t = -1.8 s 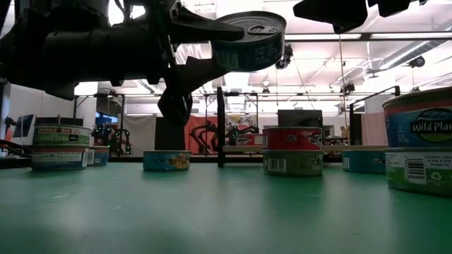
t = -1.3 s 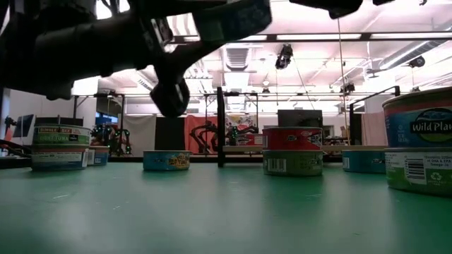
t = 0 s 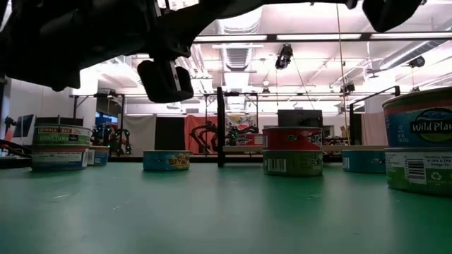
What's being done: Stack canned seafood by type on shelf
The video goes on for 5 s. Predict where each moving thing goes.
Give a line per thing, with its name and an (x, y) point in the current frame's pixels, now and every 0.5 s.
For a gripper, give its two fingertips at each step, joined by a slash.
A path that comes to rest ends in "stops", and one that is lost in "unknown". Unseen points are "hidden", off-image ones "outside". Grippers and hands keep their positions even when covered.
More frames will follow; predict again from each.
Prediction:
dark blue tuna can: hidden hidden hidden (319, 53) (332, 94) (339, 105) (346, 104) (354, 114) (347, 124) (347, 132) (347, 138)
robot's left gripper: outside outside (234, 10)/outside outside (189, 25)/(188, 9) (198, 45)/(197, 32) (197, 40)/(196, 33) (195, 44)/(197, 39) (195, 45)/(197, 41) (194, 48)/(196, 44) (194, 49)/(196, 45)
robot's right gripper: outside outside outside (325, 57)/(326, 53) (330, 98)/(333, 93) (342, 111)/(345, 105) (344, 92)/(345, 86) (356, 112)/(354, 107) (347, 122)/(345, 117) (349, 134)/(345, 126) (349, 134)/(344, 123)

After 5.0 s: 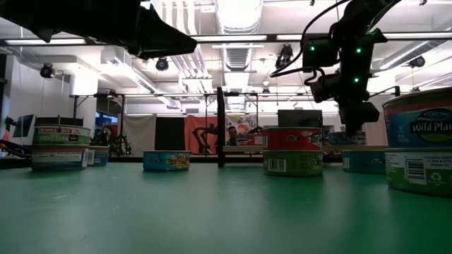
robot's left gripper: (194, 49)/(196, 45) (193, 52)/(195, 47) (193, 52)/(195, 47) (193, 53)/(195, 48) (193, 53)/(195, 48) (193, 50)/(191, 35) (213, 5)/outside outside outside outside (216, 26)/outside
robot's right gripper: (349, 134)/(344, 123) (338, 117)/(341, 112) (343, 126)/(343, 126) (336, 135)/(336, 135) (333, 135)/(333, 135) (322, 112)/(322, 112) (306, 81)/(306, 81) (308, 64)/(308, 64) (308, 75)/(308, 75) stops

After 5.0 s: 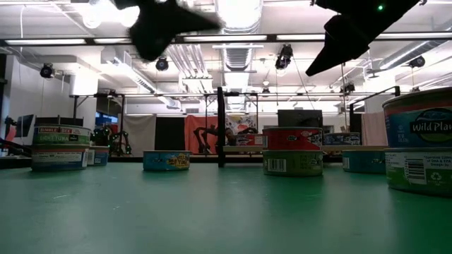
robot's left gripper: (216, 26)/outside (52, 38)/(45, 22) outside outside outside outside outside outside outside outside outside

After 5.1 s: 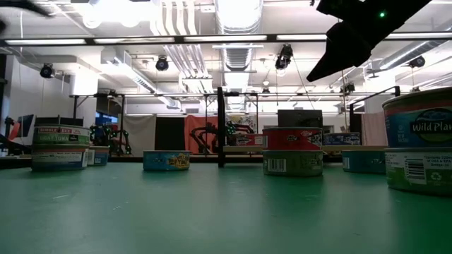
green Bumble Bee tuna can: (61, 135) (61, 135) (61, 135) (61, 135) (61, 135) (61, 135) (61, 135) (61, 135) (61, 135) (61, 135) (67, 125)
robot's left gripper: outside outside outside outside outside (77, 103)/(77, 103) (75, 101)/(75, 101) (72, 113)/(72, 113) (74, 124)/(74, 124) (77, 127)/(77, 127) (85, 131)/(85, 131)
robot's right gripper: (309, 80)/(309, 80) (309, 80)/(309, 80) (311, 83)/(311, 83) (311, 83)/(311, 83) (309, 80)/(309, 80) (302, 76)/(302, 76) (300, 82)/(300, 82) (298, 75)/(298, 75) stops

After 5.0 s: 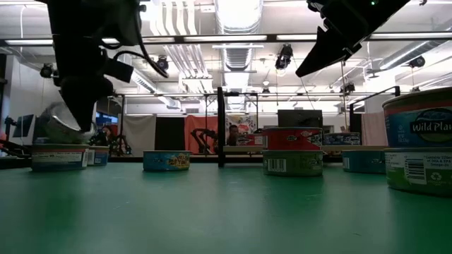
green Bumble Bee tuna can: (67, 125) (65, 130) (62, 134) (66, 135) (72, 135) (76, 134) (79, 133) (80, 133) (80, 133) (86, 125) (101, 117)
blue and red tuna can: (60, 158) (60, 158) (60, 158) (65, 158) (71, 159) (75, 159) (78, 159) (78, 159) (79, 159) (83, 159) (89, 159)
robot's left gripper: (85, 131)/(85, 131) (92, 134)/(92, 134) (81, 119)/(81, 119) (72, 131)/(72, 131) (79, 132)/(79, 132) (87, 128)/(87, 128) (92, 121)/(92, 121) (86, 120)/(86, 120) (87, 118)/(87, 118) (90, 126)/(90, 126) (91, 147)/(91, 147)
robot's right gripper: (298, 75)/(298, 75) (298, 75)/(298, 75) (298, 75)/(298, 75) (299, 76)/(299, 76) (302, 81)/(302, 81) (304, 84)/(304, 84) (304, 85)/(304, 85) (304, 84)/(304, 84) (303, 84)/(303, 84) (302, 83)/(302, 83) (299, 80)/(299, 80)

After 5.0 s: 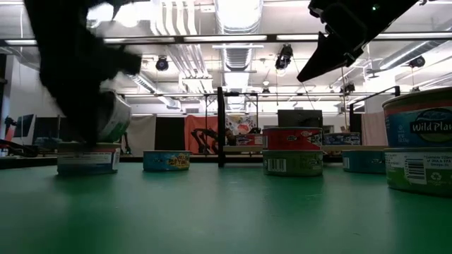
green Bumble Bee tuna can: (103, 117) (124, 157) (126, 159) (127, 160) (129, 160) (131, 160) (130, 161) (126, 163) (125, 163) (125, 163) (152, 164)
blue and red tuna can: (89, 159) (88, 159) (88, 159) (88, 159) (88, 159) (87, 159) (76, 159) (62, 159) (56, 159) stops
light blue yellowfin tuna can: (167, 160) (175, 160) stops
robot's left gripper: (88, 151)/(88, 151) (91, 150)/(91, 150) (113, 86)/(113, 86) (121, 112)/(121, 112) (135, 143)/(135, 143) (141, 152)/(141, 152) (128, 150)/(128, 150) (113, 150)/(113, 150) (122, 136)/(122, 136) (134, 141)/(134, 141) (156, 155)/(156, 155)
robot's right gripper: (299, 80)/(299, 80) (299, 80)/(299, 80) (278, 58)/(278, 58) (262, 53)/(262, 53) (274, 62)/(274, 62) (274, 62)/(274, 62) (276, 64)/(276, 64) (276, 64)/(276, 64) (277, 66)/(277, 66) (284, 69)/(284, 69) (285, 68)/(285, 68)

